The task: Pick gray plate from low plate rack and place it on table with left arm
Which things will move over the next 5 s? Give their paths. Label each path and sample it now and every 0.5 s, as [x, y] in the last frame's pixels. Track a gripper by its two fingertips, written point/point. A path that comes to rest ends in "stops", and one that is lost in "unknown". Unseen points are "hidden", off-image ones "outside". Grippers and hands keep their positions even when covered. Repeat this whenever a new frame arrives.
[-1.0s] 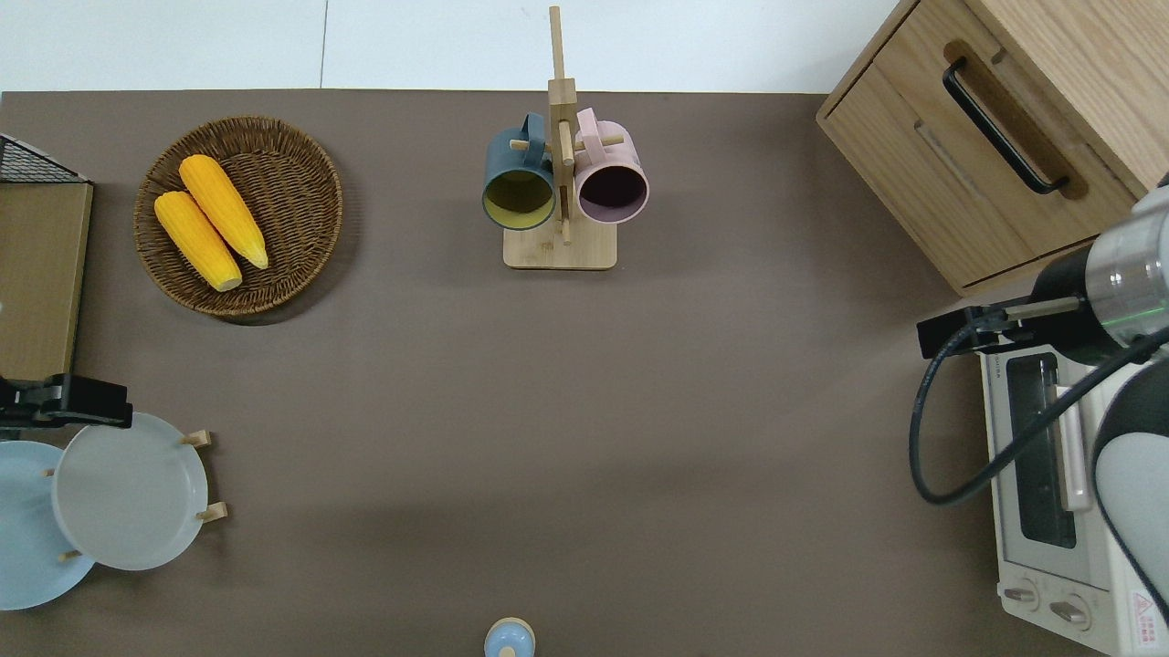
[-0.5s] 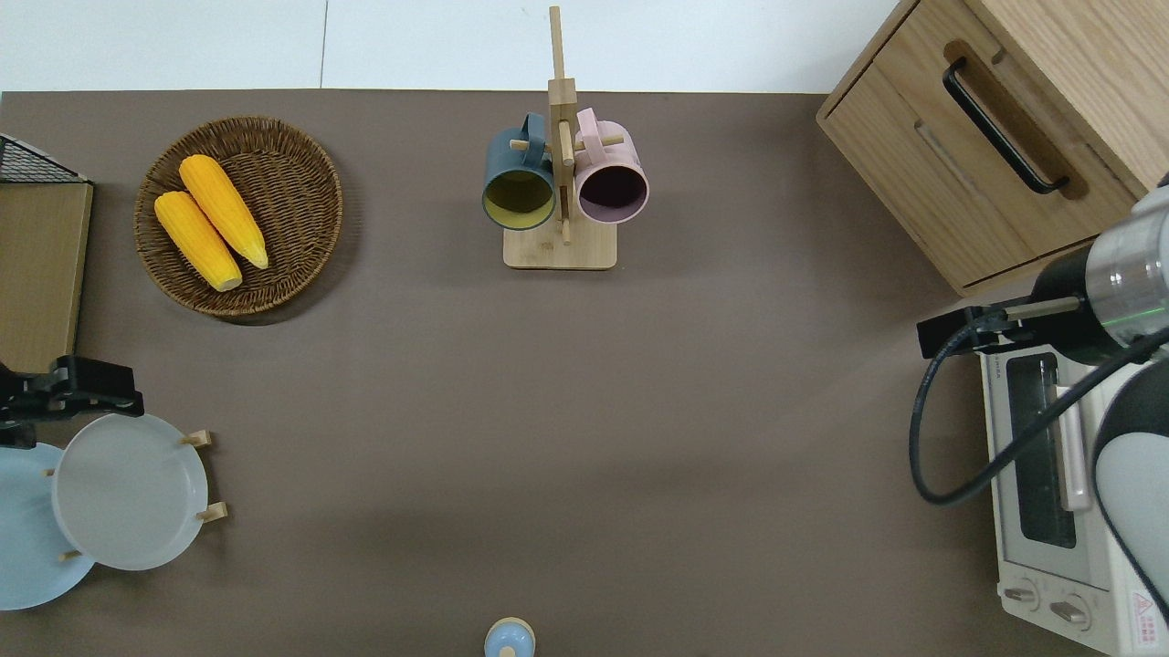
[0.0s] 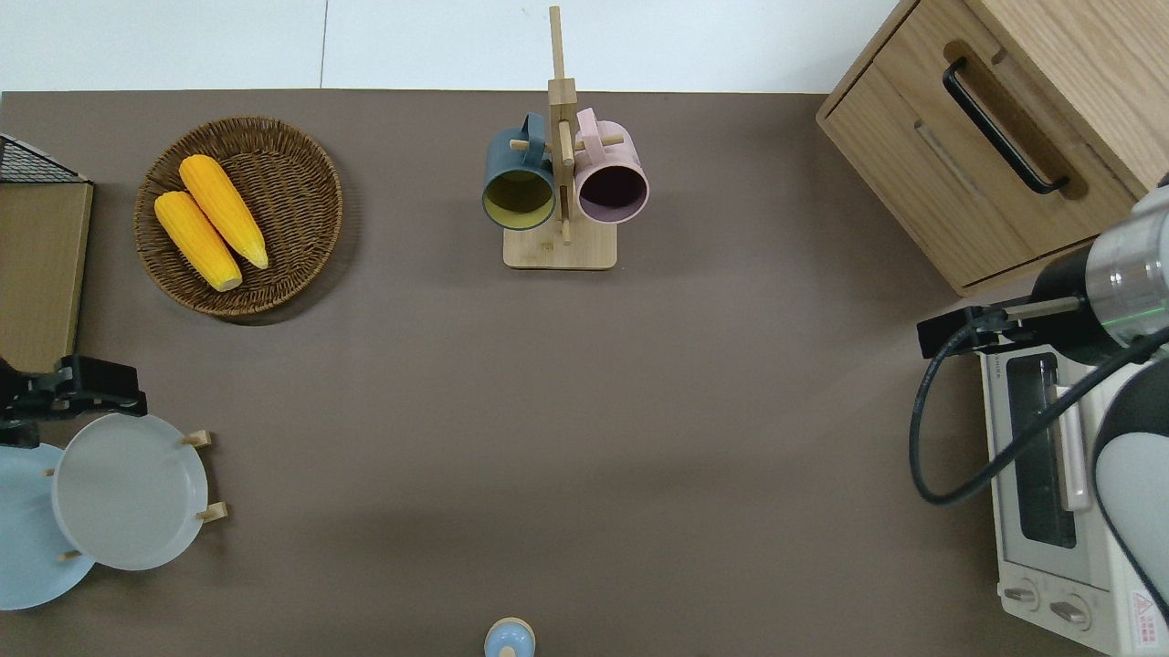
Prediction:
gray plate: [130, 491] [130, 491] [130, 491] [130, 491] [130, 491] [130, 491] [127, 486] [102, 479] [197, 456] [287, 414] [342, 409]
robot's left gripper: [132, 411]/[30, 438] [113, 429]/[5, 448] [112, 469]/[7, 481] [99, 489]/outside [85, 501]/[48, 506] [69, 504]/[60, 505] [59, 494]/[49, 496] [33, 493]/[22, 495] [132, 471]/[123, 473] [235, 429]/[228, 431] [286, 429]/[279, 431]

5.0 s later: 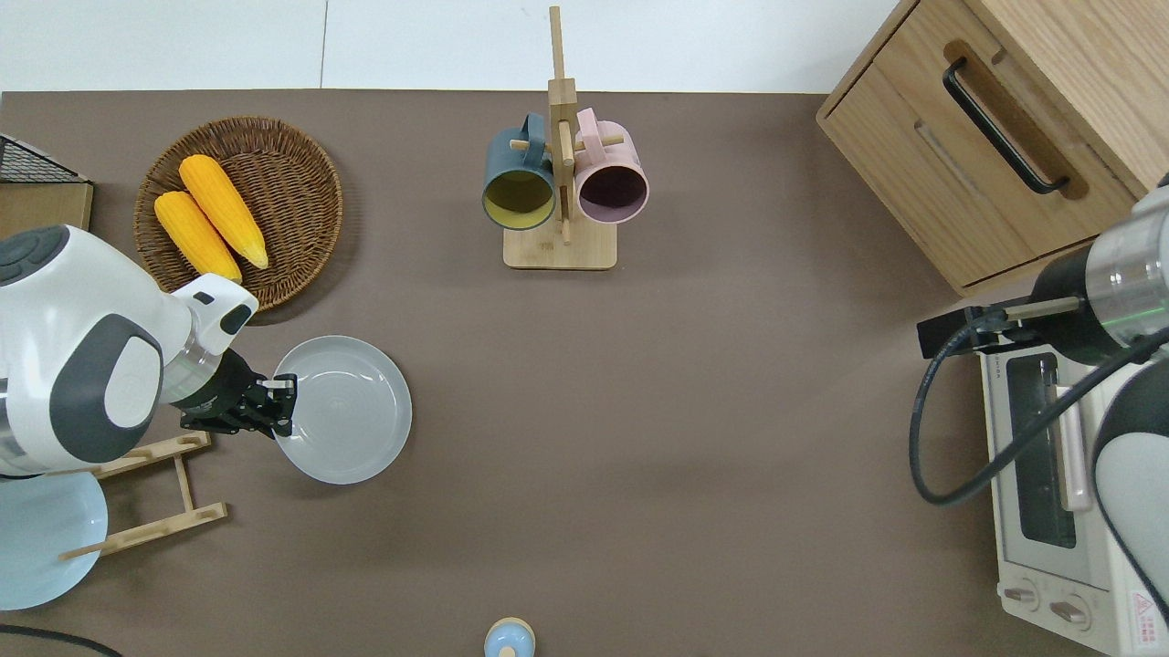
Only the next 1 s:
gray plate: [342, 409] [360, 422] [363, 425]
robot's left gripper: [286, 429]/[279, 431] [315, 453]/[290, 461] [326, 438]/[259, 458]

